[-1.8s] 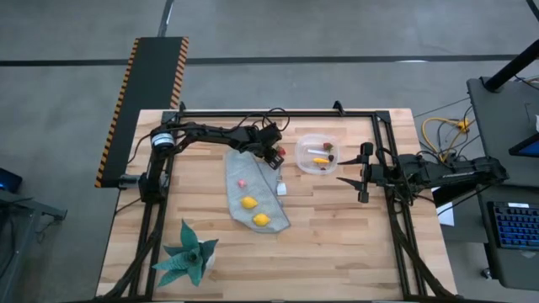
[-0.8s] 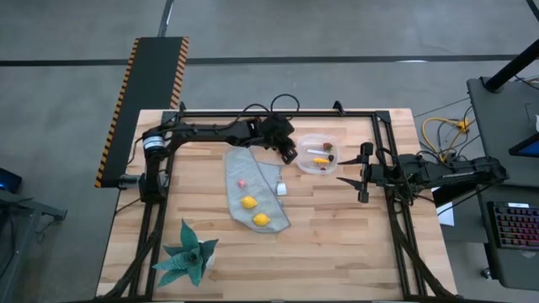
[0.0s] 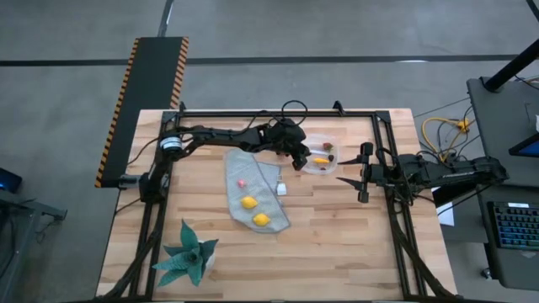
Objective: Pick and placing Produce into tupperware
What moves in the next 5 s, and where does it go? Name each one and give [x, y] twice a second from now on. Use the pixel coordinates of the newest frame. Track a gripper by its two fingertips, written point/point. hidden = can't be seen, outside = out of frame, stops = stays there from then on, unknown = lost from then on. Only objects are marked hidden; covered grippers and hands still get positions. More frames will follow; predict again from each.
robot's left gripper: [309, 147]/[310, 151] [310, 146]/[312, 150] [311, 145]/[314, 150] [311, 145]/[314, 151] [311, 141]/[314, 151] [288, 140]/[291, 151] [256, 161]/[255, 174] [241, 173]/[239, 185] [244, 177]/[242, 188] stops

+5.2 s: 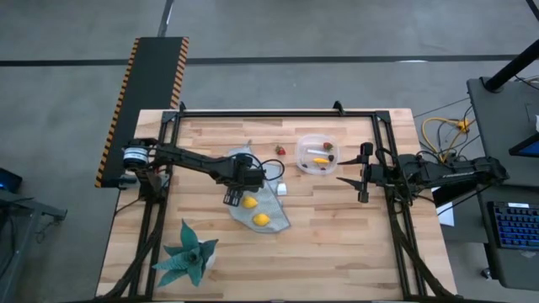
gray cloth: [255, 191] [256, 191] [257, 190] [261, 189] stops
yellow lemon: [249, 202] [249, 202] [249, 202] [252, 200] [254, 197] [244, 202] [226, 224] [223, 238] [221, 241] [224, 241] [236, 241]
robot's left gripper: [246, 177]/[243, 187] [247, 181]/[246, 184] [249, 180]/[248, 183] [249, 176]/[248, 178] [260, 171]/[260, 173] [248, 168]/[247, 170] [249, 164]/[248, 167] [252, 171]/[251, 174] [253, 174]/[252, 177] stops

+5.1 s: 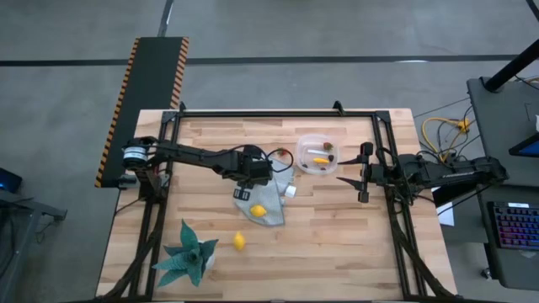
yellow lemon: [238, 241] [252, 235] [261, 227] [261, 228] [257, 232] [253, 233] [252, 231] [250, 229] [246, 227] [242, 225] [240, 223]
robot's left gripper: [256, 171]/[254, 178] [255, 171]/[254, 178] [256, 173]/[254, 179] [256, 174]/[254, 180] [256, 170]/[253, 182] [256, 167]/[253, 179] [256, 171]/[254, 178] [255, 173]/[254, 175] [260, 170]/[260, 172] [286, 158]/[285, 160] [307, 151]/[306, 153]

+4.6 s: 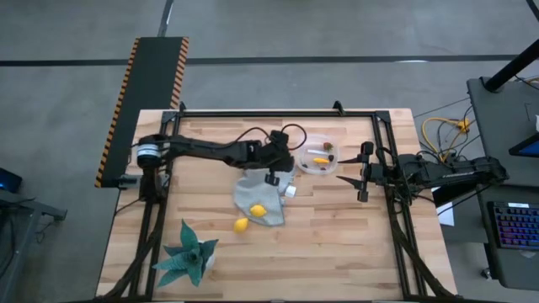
robot's left gripper: [289, 156]/[289, 158] [308, 151]/[308, 152] [309, 148]/[308, 150] [309, 147]/[308, 150] [311, 148]/[309, 155] [297, 138]/[297, 147] [278, 144]/[279, 153] [278, 145]/[280, 153] [279, 144]/[280, 153] [279, 144]/[280, 152] [280, 149]/[280, 149]

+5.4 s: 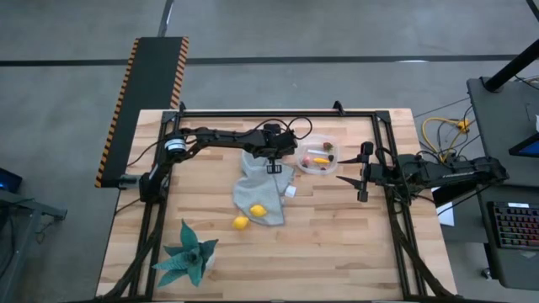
red strawberry: hidden hidden hidden [309, 141] [311, 146] [311, 150] [311, 151] hidden [308, 155] stops
robot's left gripper: [279, 149]/[279, 149] [277, 147]/[277, 147] [286, 140]/[286, 140] [300, 139]/[300, 139] [305, 144]/[305, 144] [306, 148]/[306, 148] [306, 148]/[306, 148] [307, 144]/[306, 150] [307, 137]/[307, 144] [286, 145]/[286, 152] [262, 169]/[262, 177]

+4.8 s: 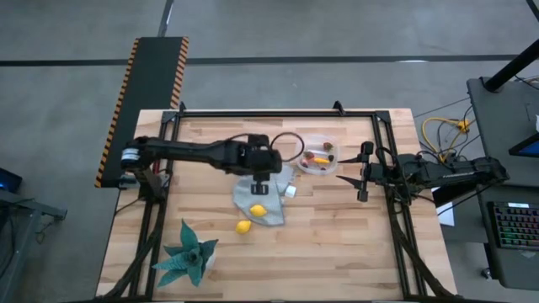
robot's left gripper: [270, 158]/[270, 165] [247, 185]/[251, 201] [236, 208]/[245, 222] [241, 216]/[249, 230] [240, 221]/[248, 235] [238, 223]/[246, 237] [238, 224]/[245, 235] [235, 221]/[238, 230] [235, 212]/[237, 222] [263, 180]/[264, 190] [293, 152]/[292, 161]

